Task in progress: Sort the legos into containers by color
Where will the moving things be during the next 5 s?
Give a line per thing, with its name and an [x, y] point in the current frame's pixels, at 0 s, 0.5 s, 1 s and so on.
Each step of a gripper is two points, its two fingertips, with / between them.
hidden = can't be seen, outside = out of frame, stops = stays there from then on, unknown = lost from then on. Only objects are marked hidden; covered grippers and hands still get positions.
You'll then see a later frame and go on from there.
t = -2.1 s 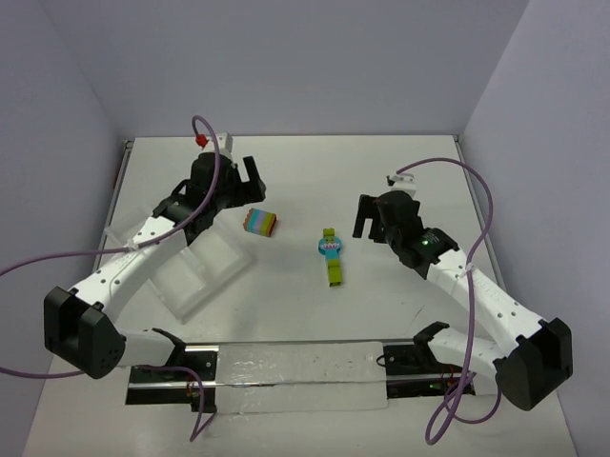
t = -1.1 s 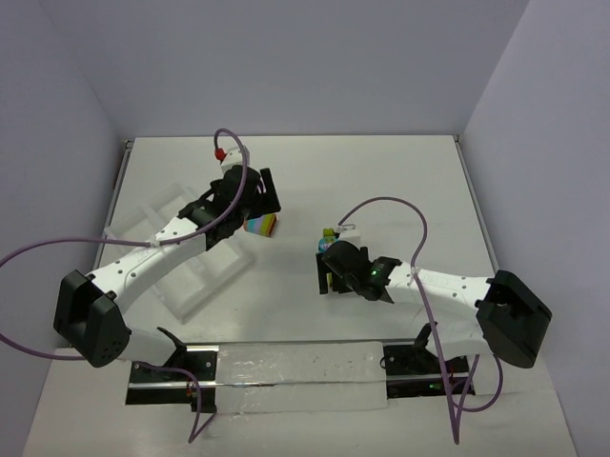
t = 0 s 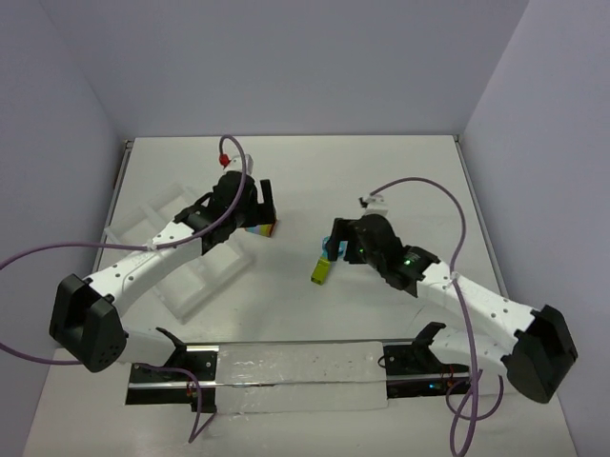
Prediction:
lime square brick: [317, 278] [317, 278] [317, 278] hidden hidden [307, 251] [308, 251] [309, 248] [308, 248] [305, 247] [303, 247]
lime square brick: [321, 270] [321, 270] [321, 270] hidden hidden [310, 243] [311, 243] [312, 240] [311, 238] [308, 237] [312, 227]
lime rounded brick: [325, 263] [325, 263] [325, 263] hidden hidden [313, 234] [314, 234] [315, 230] [313, 228] [311, 227] [315, 217]
small teal square brick: [329, 255] [329, 255] [329, 255] hidden hidden [316, 225] [318, 225] [317, 220] [315, 217] [314, 216] [320, 208]
teal oval face brick: [333, 246] [333, 246] [333, 246] [333, 246] [333, 246] [321, 215] [322, 212] [321, 208] [319, 205] [317, 204] [324, 194]
lime rounded brick: hidden hidden [337, 234] hidden [337, 234] [325, 203] [325, 199] [325, 194] [323, 192] [322, 192] [329, 182]
robot's left gripper: [245, 213]/[274, 211] [295, 263]/[320, 277] [305, 269]/[326, 281] [310, 271]/[324, 279] [312, 272]/[321, 277] [301, 249]/[311, 252] [304, 247]/[313, 250] [303, 244]/[313, 246] [302, 244]/[311, 247] [299, 243]/[309, 245] [297, 241]/[306, 244]
robot's right gripper: [327, 245]/[356, 246] [363, 232]/[394, 240] [363, 233]/[393, 241] [362, 234]/[393, 241] [362, 234]/[392, 242] [343, 234]/[371, 241] [323, 220]/[345, 229] [312, 218]/[327, 226] [310, 218]/[318, 223] [311, 217]/[318, 222] [320, 203]/[328, 208]

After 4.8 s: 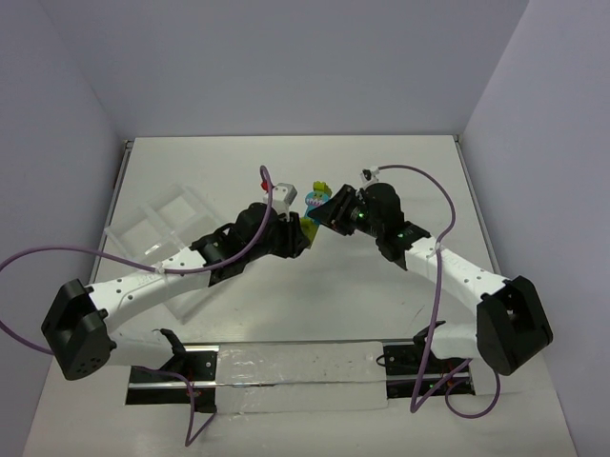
lime square brick: [304, 245] [301, 249] hidden hidden hidden [164, 213] hidden [164, 213] stops
lime square brick: [307, 234] [320, 217] [328, 235] [331, 242] [333, 245] [335, 247] [334, 245] [328, 241] [322, 235] stops
lime rounded brick: [310, 224] [323, 208] [330, 227] [333, 234] [334, 238] [336, 240] [336, 237] [331, 232] [325, 226] stops
small teal square brick: [314, 213] [329, 199] [335, 217] [337, 225] [338, 228] [339, 230] [339, 227] [334, 222] [329, 216] stops
teal oval face brick: [317, 200] [335, 186] [339, 205] [340, 213] [341, 216] [343, 218] [343, 214] [338, 209] [333, 204] stops
lime rounded brick: [322, 188] [340, 173] [343, 192] [343, 201] [343, 203] [344, 206] [345, 202] [341, 197] [336, 191] stops
robot's left gripper: [299, 239]/[309, 242] [295, 244]/[304, 246] [249, 226]/[259, 225] [189, 215]/[199, 209] [170, 205]/[178, 199] [164, 207]/[187, 188] [223, 193]/[251, 186] [291, 225]/[314, 228] [305, 233]/[325, 239] [308, 236]/[326, 240] [317, 228]/[328, 231]
robot's right gripper: [311, 212]/[318, 217] [326, 197]/[333, 203] [332, 215]/[341, 220] [334, 224]/[343, 228] [334, 226]/[344, 230] [335, 228]/[345, 232] [338, 224]/[347, 228] [330, 220]/[339, 225] [325, 215]/[333, 220] stops

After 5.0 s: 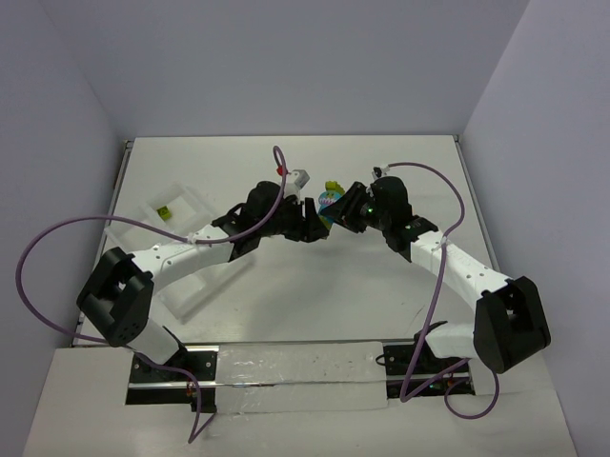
lime square brick: [320, 231] [314, 238] [302, 239] [281, 227] [276, 223] [279, 226] stops
lime rounded brick: [323, 222] [318, 230] [307, 233] [287, 225] [285, 227] [288, 231] stops
small teal square brick: [327, 212] [330, 210] [335, 214] [341, 232] [340, 241] stops
teal oval face brick: [331, 200] [335, 197] [340, 200] [345, 218] [345, 228] stops
lime rounded brick: [335, 188] [339, 184] [344, 187] [347, 201] hidden hidden hidden hidden hidden hidden hidden
robot's left gripper: [315, 229]/[328, 232] [318, 229]/[326, 231] [308, 241]/[316, 243] [278, 226]/[285, 228] [281, 226]/[286, 229] [287, 235]/[289, 238] stops
robot's right gripper: [323, 211]/[330, 217] [323, 211]/[331, 217] [330, 205]/[337, 211] [336, 229]/[350, 236] [329, 217]/[353, 223] [308, 232]/[316, 219] [297, 239]/[298, 231] [290, 237]/[289, 233] [288, 236]/[288, 233] stops

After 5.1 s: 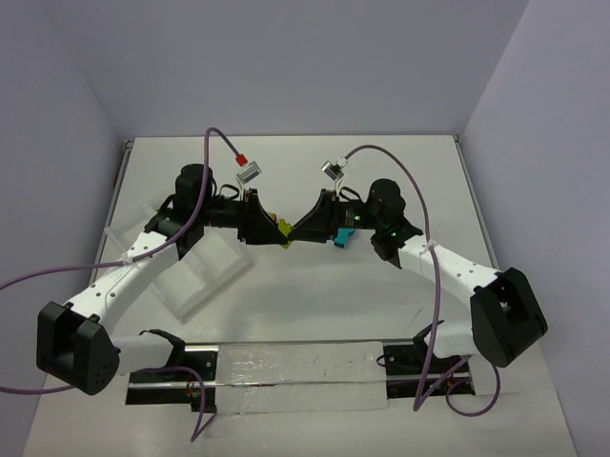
lime square brick: [276, 228] hidden hidden hidden [175, 204] [177, 208] hidden hidden [177, 209] hidden [177, 209]
lime rounded brick: [285, 233] [305, 230] [326, 227] [337, 223] [326, 219] [305, 220] [296, 220] [296, 220] [294, 220] [289, 213] [209, 189]
robot's left gripper: [286, 235]/[287, 239] [284, 237]/[286, 241] [218, 207]/[228, 203] [172, 203]/[181, 197] [159, 207]/[183, 192] [223, 188]/[245, 177] [284, 221]/[294, 206] [293, 227]/[300, 213] [299, 227]/[304, 217] [298, 219]/[301, 216] [203, 182]/[208, 179]
robot's right gripper: [288, 232]/[289, 229] [298, 215]/[302, 214] [332, 225]/[341, 227] [337, 226]/[347, 227] [331, 224]/[342, 225] [303, 226]/[313, 225] [296, 226]/[307, 224] [297, 226]/[308, 223] [295, 227]/[306, 224] [291, 227]/[317, 221] [306, 212]/[337, 207]

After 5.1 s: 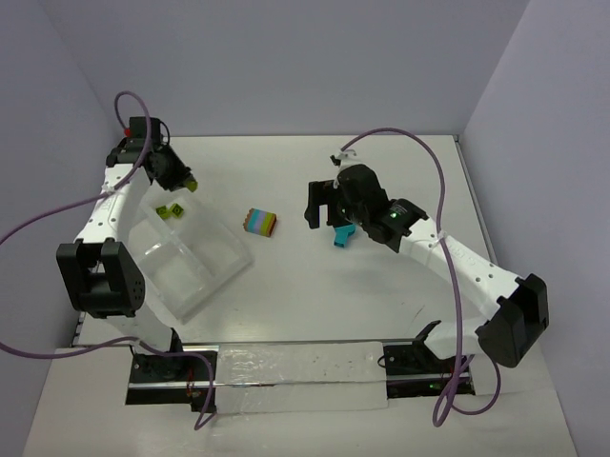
lime rounded brick: [190, 183] [169, 200] hidden hidden hidden hidden hidden hidden hidden hidden hidden
small teal square brick: [340, 241] [340, 241] [340, 241] [340, 241] [340, 241] [333, 236] [314, 223] [316, 227] [315, 229] [305, 238] [304, 239]
teal oval face brick: [345, 228] [345, 228] [345, 228] [345, 228] [345, 228] hidden [311, 209] [314, 212] [311, 216] [300, 224] [299, 226]
lime rounded brick: hidden hidden hidden [348, 217] hidden hidden [308, 197] [310, 200] [308, 203] [296, 212] [295, 213]
robot's left gripper: [188, 183]/[193, 180] [156, 200]/[169, 188] [161, 198]/[183, 183] [228, 181]/[253, 176] [232, 183]/[257, 177] [236, 184]/[261, 178] [269, 185]/[290, 178] [278, 183]/[297, 172] [280, 209]/[299, 195] [288, 214]/[303, 202] [293, 215]/[303, 207]
robot's right gripper: [306, 214]/[337, 209] [308, 216]/[339, 211] [328, 207]/[358, 208] [338, 227]/[367, 235] [330, 238]/[353, 244] [336, 238]/[346, 240] [313, 228]/[322, 225] [314, 232]/[324, 229] [315, 233]/[325, 229] [304, 244]/[313, 240] [303, 245]/[312, 241]

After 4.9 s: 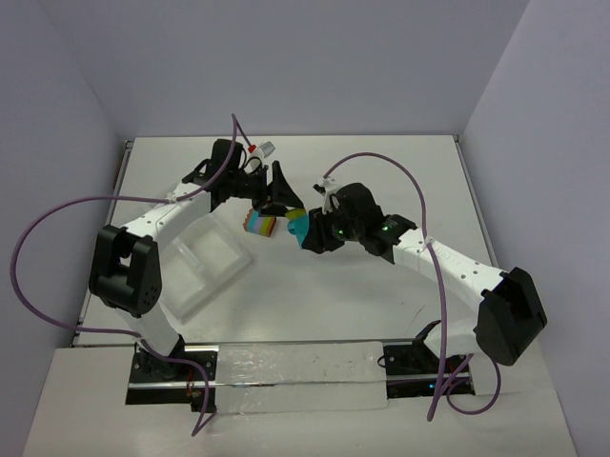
small teal square brick: [304, 239] [304, 239] [303, 238] [309, 244] hidden [312, 250] [312, 250] hidden hidden hidden hidden
teal oval face brick: [299, 226] [299, 226] [298, 224] [290, 217] [281, 209] [276, 208] [274, 208] hidden hidden hidden hidden
lime rounded brick: [295, 213] [295, 213] [293, 212] [282, 205] [270, 199] [265, 198] [263, 198] hidden hidden hidden [249, 188]
robot's left gripper: [292, 214]/[304, 205] [295, 218]/[306, 210] [294, 216]/[303, 210] [280, 206]/[288, 199] [271, 201]/[281, 195] [265, 203]/[276, 195] [264, 202]/[276, 192] stops
robot's right gripper: [303, 245]/[312, 241] [303, 245]/[311, 240] [302, 244]/[311, 239] [308, 247]/[317, 243] [323, 247]/[333, 245] [318, 250]/[345, 246] [277, 220]/[303, 205] [264, 217]/[288, 200] [264, 214]/[281, 202] [267, 215]/[279, 207] [283, 225]/[294, 218]

